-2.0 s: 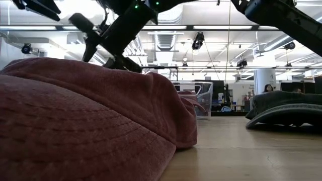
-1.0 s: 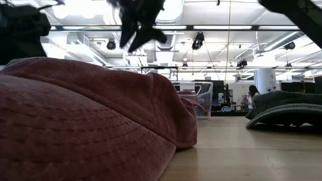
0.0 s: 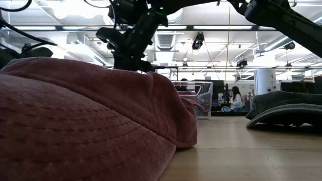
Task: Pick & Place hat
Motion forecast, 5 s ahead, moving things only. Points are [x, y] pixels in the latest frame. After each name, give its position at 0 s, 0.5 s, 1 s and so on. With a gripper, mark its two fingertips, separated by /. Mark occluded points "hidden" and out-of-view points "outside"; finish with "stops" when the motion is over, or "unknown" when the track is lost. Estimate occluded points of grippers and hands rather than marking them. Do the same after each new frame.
robot's left gripper: [50, 109]/[61, 99] [54, 106]/[63, 95] [55, 105]/[64, 94] [57, 93]/[65, 83] [50, 76]/[56, 69] [50, 66]/[47, 54] [62, 92]/[68, 90] [86, 84]/[95, 83] [89, 45]/[95, 36] [80, 30]/[84, 17] [85, 28]/[87, 13]
robot's right gripper: [113, 81]/[114, 81] [120, 93]/[121, 94] [120, 67]/[121, 67] [122, 87]/[123, 87] [160, 52]/[162, 53] [203, 44]/[204, 45] [170, 58]/[178, 61] [146, 56]/[157, 61] [119, 74]/[132, 80] [106, 84]/[117, 89] [199, 69]/[205, 70]

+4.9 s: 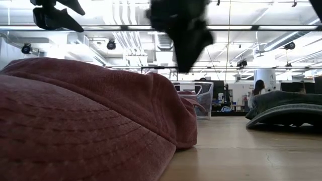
robot's left gripper: [82, 29]/[85, 14] [92, 30]/[90, 12] [90, 29]/outside [140, 15]/outside [239, 52]/[278, 13] [270, 96]/[317, 67] [253, 103]/[280, 81] [257, 117]/[273, 94] [259, 111]/[274, 87] [266, 121]/[279, 97] [264, 123]/[277, 100]
robot's right gripper: [179, 73]/[185, 74] [272, 52]/[286, 54] outside outside outside outside outside outside outside outside outside

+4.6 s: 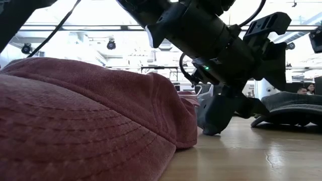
dark green cap: [295, 110] [287, 110] [280, 110] [270, 108] [238, 90] [204, 70] [170, 48] [163, 27] [176, 9] [172, 3] [166, 5]
robot's left gripper: [266, 122]/[278, 98] [264, 123]/[277, 100] [256, 119]/[269, 98] [247, 95]/[247, 95] [212, 11]/[212, 11] outside [154, 8]/[154, 8] outside outside outside outside
robot's right gripper: outside outside outside [321, 57]/[320, 67] [301, 9]/[300, 19] outside/[286, 3] [304, 6]/[304, 15] outside/[265, 9] outside outside/[175, 9] outside/[171, 9]

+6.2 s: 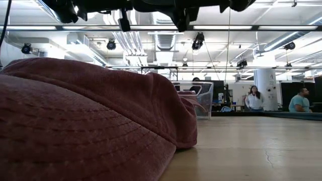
dark green cap: [164, 6] [167, 8] [176, 13] [162, 37] [135, 55] [133, 61] [131, 66] [130, 71] [132, 72] [132, 75] [129, 80]
robot's left gripper: outside [147, 2]/[147, 1] [145, 22]/[147, 10] [113, 25]/[118, 14] [105, 26]/[110, 16] [98, 38]/[105, 29] [97, 46]/[104, 39] [108, 59]/[116, 53] [116, 61]/[124, 55] [118, 50]/[125, 42] [96, 58]/[104, 53]
robot's right gripper: outside/[155, 8] outside/[158, 5] [161, 12]/[161, 12] [158, 30]/[158, 30] [134, 55]/[134, 55] [121, 77]/[121, 78] [124, 85]/[124, 86] [127, 70]/[129, 78] [153, 57]/[154, 67] [149, 53]/[151, 57] [133, 63]/[136, 68]

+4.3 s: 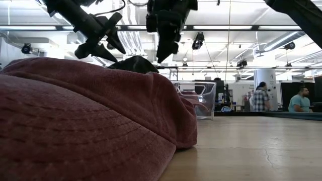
dark green cap: [133, 72] [130, 78] [128, 82] stops
maroon cap: [91, 123] [91, 123] [91, 123] [91, 123] [91, 123] [91, 123] [91, 123] [91, 123] [91, 123] [97, 124] [109, 126]
robot's left gripper: [117, 59]/[125, 53] [102, 51]/[110, 45] [99, 63]/[108, 58] [103, 62]/[112, 56] [107, 75]/[115, 69] [104, 79]/[113, 74] [114, 42]/[120, 35] [113, 12]/outside [47, 2]/outside outside [28, 111]/[32, 94]
robot's right gripper: [159, 56]/[159, 62] [135, 59]/[139, 63] [134, 79]/[137, 85] [126, 83]/[127, 88] [121, 79]/[123, 84] [133, 61]/[136, 70] [147, 39]/[150, 49] [161, 34]/[163, 48] [181, 54]/[184, 75] [181, 38]/[189, 69] [204, 74]/[218, 100]

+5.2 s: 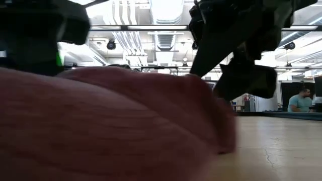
maroon cap: [113, 127] [132, 126] [140, 126] [140, 126] [140, 126] [138, 126] [148, 127] [179, 88] [211, 60] [243, 72] [252, 66]
robot's left gripper: [60, 111]/[65, 95] [105, 81]/[111, 65] [121, 87]/[132, 76] [137, 82]/[147, 67] [127, 39]/[136, 18] [68, 38]/[72, 6] [76, 57]/[84, 28] [99, 50]/[109, 28] [142, 17]/outside [144, 15]/outside [152, 10]/outside
robot's right gripper: [195, 76]/[209, 104] [195, 98]/[206, 117] [185, 78]/[194, 100] [179, 82]/[186, 103] [179, 90]/[186, 107] [177, 91]/[182, 105] [188, 128]/[189, 131] [223, 39]/[223, 39] outside [282, 64]/[282, 64] [241, 8]/[241, 8]

